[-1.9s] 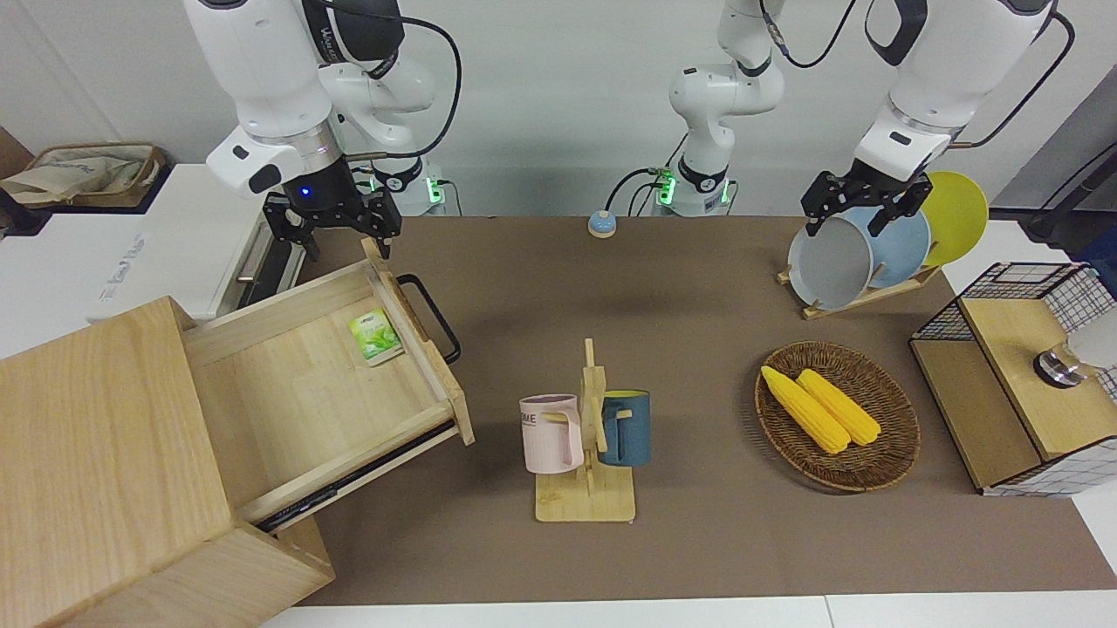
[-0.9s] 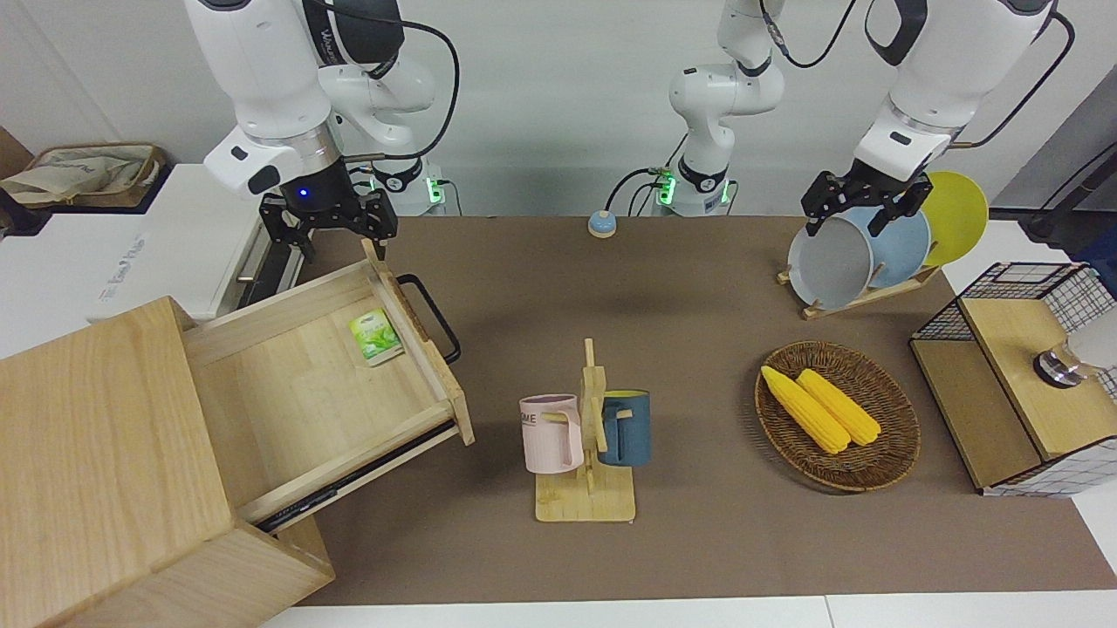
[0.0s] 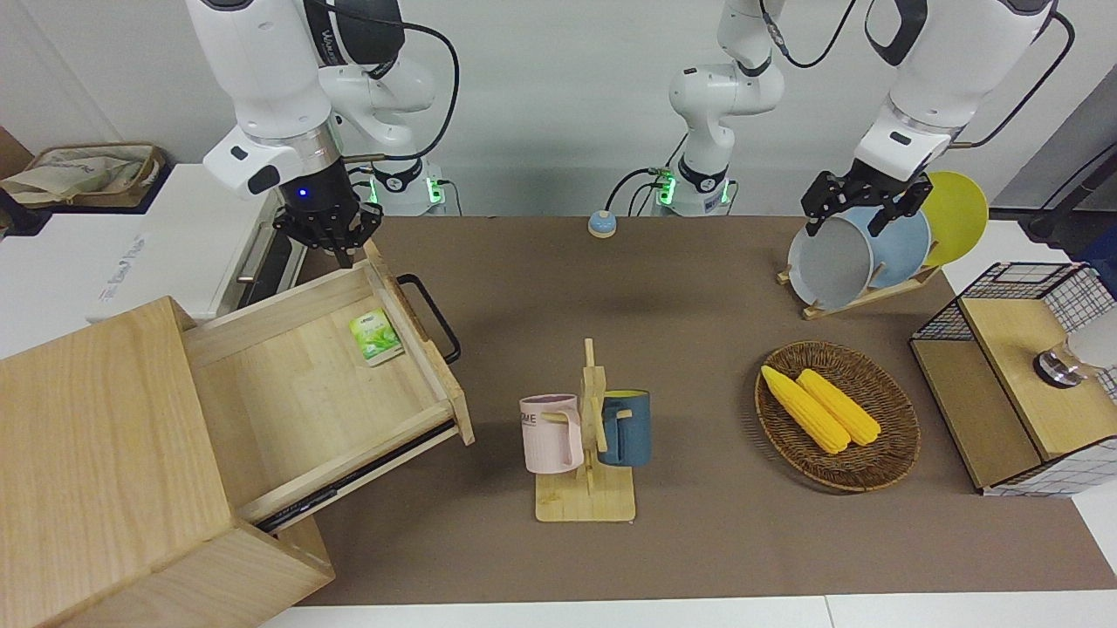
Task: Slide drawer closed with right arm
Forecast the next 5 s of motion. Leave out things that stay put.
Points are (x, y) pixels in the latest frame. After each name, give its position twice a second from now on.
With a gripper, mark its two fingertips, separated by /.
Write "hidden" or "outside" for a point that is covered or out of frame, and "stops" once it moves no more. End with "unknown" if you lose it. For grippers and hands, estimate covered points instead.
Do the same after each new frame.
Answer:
wooden drawer with black handle: (319, 384) (319, 384) (319, 384) (319, 384) (319, 384) (319, 384) (319, 384) (319, 384) (318, 384) (312, 387) (290, 396)
small green packet: (375, 335) (375, 335) (375, 335) (375, 335) (375, 335) (375, 335) (375, 335) (375, 335) (374, 335) (366, 339) (345, 349)
robot's right gripper: (346, 263)/(347, 263) (355, 256)/(356, 256) (350, 219)/(350, 219) (400, 208)/(401, 208) (453, 209)/(454, 209) (468, 251)/(468, 251) (481, 280)/(482, 280) (481, 300)/(481, 300) (464, 318)/(465, 318) (447, 331)/(448, 331) (428, 342)/(428, 343)

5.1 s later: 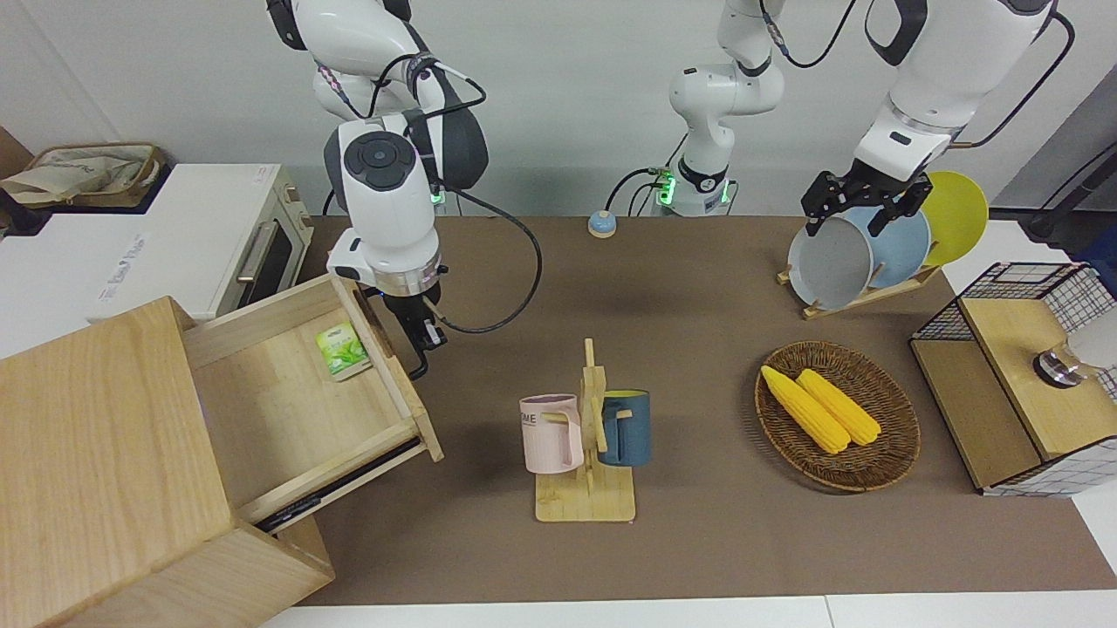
wooden drawer with black handle: (286, 398) (249, 416) (212, 432) (174, 449) (156, 457) (140, 465) (126, 471) stops
small green packet: (342, 351) (303, 367) (268, 383) (231, 402) hidden hidden hidden hidden hidden hidden hidden
robot's right gripper: (424, 344)/(425, 344) (391, 359)/(391, 360) (361, 373)/(361, 373) (325, 383)/(325, 383) (296, 389)/(296, 390) (279, 394)/(279, 395) (279, 395)/(279, 395) (279, 396)/(280, 396) (347, 389)/(347, 390) (410, 330)/(410, 330) (426, 281)/(426, 281)

